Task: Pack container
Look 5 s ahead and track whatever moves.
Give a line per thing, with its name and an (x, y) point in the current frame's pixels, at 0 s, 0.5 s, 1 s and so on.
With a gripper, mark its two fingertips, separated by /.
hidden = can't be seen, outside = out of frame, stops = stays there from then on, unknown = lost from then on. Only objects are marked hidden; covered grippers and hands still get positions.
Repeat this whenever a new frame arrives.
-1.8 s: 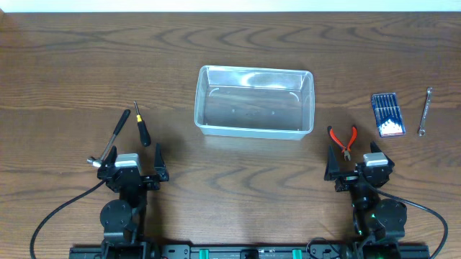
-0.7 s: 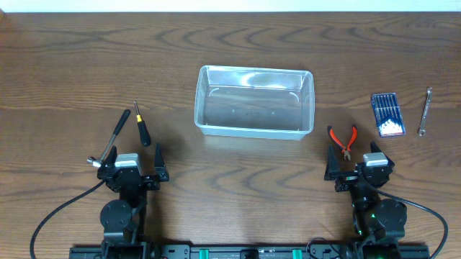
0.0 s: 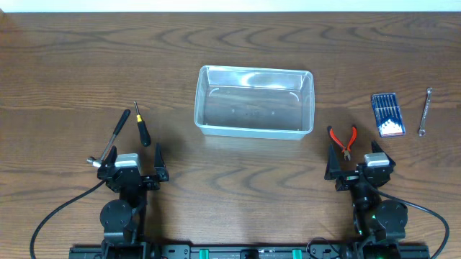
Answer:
red-handled pliers: (344, 141) (344, 141) (344, 141) (344, 141) (344, 141) (343, 141) (343, 142) (344, 142) (347, 143) (348, 147) (326, 99)
robot's left gripper: (120, 145)/(159, 145) (124, 147)/(161, 146) (103, 127)/(148, 125) (114, 128)/(156, 124) (118, 126)/(158, 122) stops
robot's right gripper: (331, 146)/(370, 142) (329, 146)/(364, 145) (342, 134)/(383, 136) (350, 111)/(392, 118) (345, 130)/(378, 143) (340, 138)/(371, 151) (342, 135)/(373, 147) (351, 143)/(361, 148) (354, 145)/(357, 147) (355, 150)/(356, 151) (345, 81)/(347, 81)

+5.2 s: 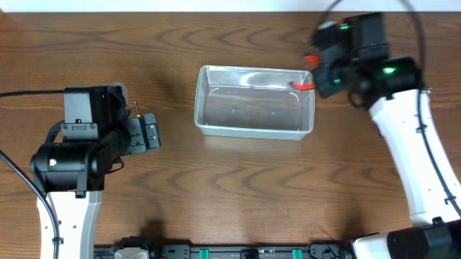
red-handled pliers: (315, 74) (264, 107) (266, 119) stops
blue precision screwdriver set: hidden (388, 114) (388, 114) hidden (388, 114) (388, 114) (388, 114) (389, 115) (391, 115) (371, 102) (321, 70)
robot's right gripper: (311, 73)/(312, 72) (266, 105)/(267, 104) (266, 122)/(271, 113) (287, 63)/(314, 41) (405, 91)/(446, 95) (380, 114)/(411, 114) (377, 115)/(408, 113) (377, 116)/(406, 114) (379, 117)/(402, 116) (377, 117)/(400, 117) (339, 64)/(362, 55)

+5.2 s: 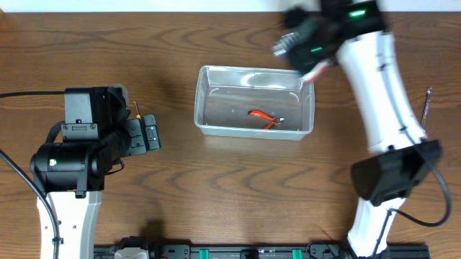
blue precision screwdriver set: (301, 58) (256, 102) stops
robot's right gripper: (280, 69)/(297, 50) (252, 111)/(258, 91) (254, 116)/(260, 96) (256, 106)/(266, 76) (410, 48)/(457, 51) (435, 91)/outside (417, 104)/(450, 116) (415, 102)/(448, 114) (411, 105)/(443, 116) (417, 108)/(437, 115) (422, 109)/(432, 113)

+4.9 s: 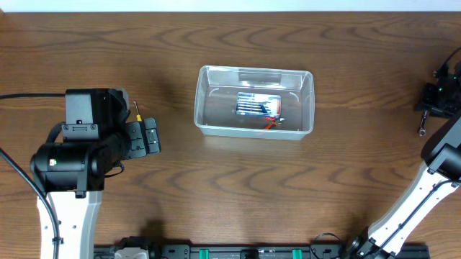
small silver wrench: (426, 112) (422, 108) (409, 97) (397, 86) (321, 41) (262, 81) (260, 80) (264, 81) stops
robot's left gripper: (118, 132)/(159, 128) (118, 132)/(159, 128) (118, 132)/(159, 128) (118, 132)/(159, 128) (118, 132)/(159, 128) (119, 136)/(159, 132) (119, 136)/(159, 132) (119, 136)/(159, 132) (110, 136)/(152, 133) (128, 110)/(163, 105) (130, 123)/(161, 115)
robot's right gripper: (420, 109)/(434, 114) (424, 110)/(430, 112) (426, 111)/(428, 112) (409, 100)/(410, 101) (299, 43)/(300, 41) (258, 90)/(258, 89) (259, 86)/(259, 84) (263, 94)/(265, 83) (269, 67)/(282, 28) (385, 50)/(432, 41) (380, 64)/(420, 62)

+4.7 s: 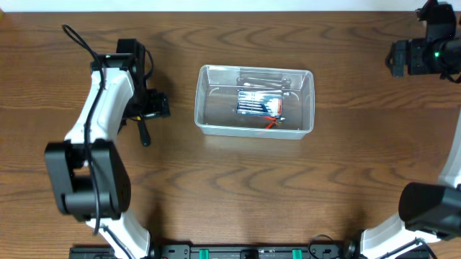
robot's left gripper: (133, 117)/(166, 111) (133, 118)/(163, 109) (135, 117)/(165, 108) (138, 123)/(167, 114) (137, 123)/(167, 115) (143, 124)/(162, 119) (147, 124)/(158, 121) (151, 123)/(154, 122) (153, 130)/(155, 130) (195, 76)/(197, 78) (249, 88)/(250, 90)
robot's right gripper: (386, 62)/(429, 58) (379, 64)/(419, 63) stops

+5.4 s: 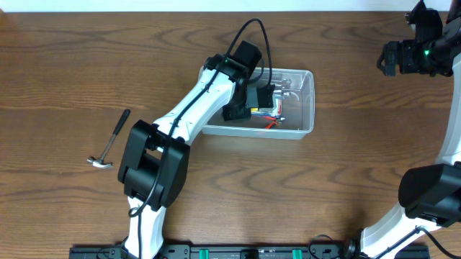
black and yellow screwdriver: (248, 110) (245, 122) stops
robot's left gripper: (246, 107)/(246, 112) (244, 103)/(245, 119) (121, 51)/(155, 66) (60, 110)/(93, 99) (94, 125)/(125, 133) (83, 136)/(114, 146) (91, 142)/(118, 150) (93, 145)/(119, 153) (97, 147)/(113, 152) (98, 147)/(112, 152) (95, 149)/(109, 153)
robot's right gripper: (379, 64)/(418, 62) (379, 64)/(418, 62) (379, 64)/(418, 62) (379, 65)/(418, 63) (378, 68)/(417, 67) (384, 71)/(425, 69) (385, 71)/(426, 71) (384, 71)/(426, 72) stops

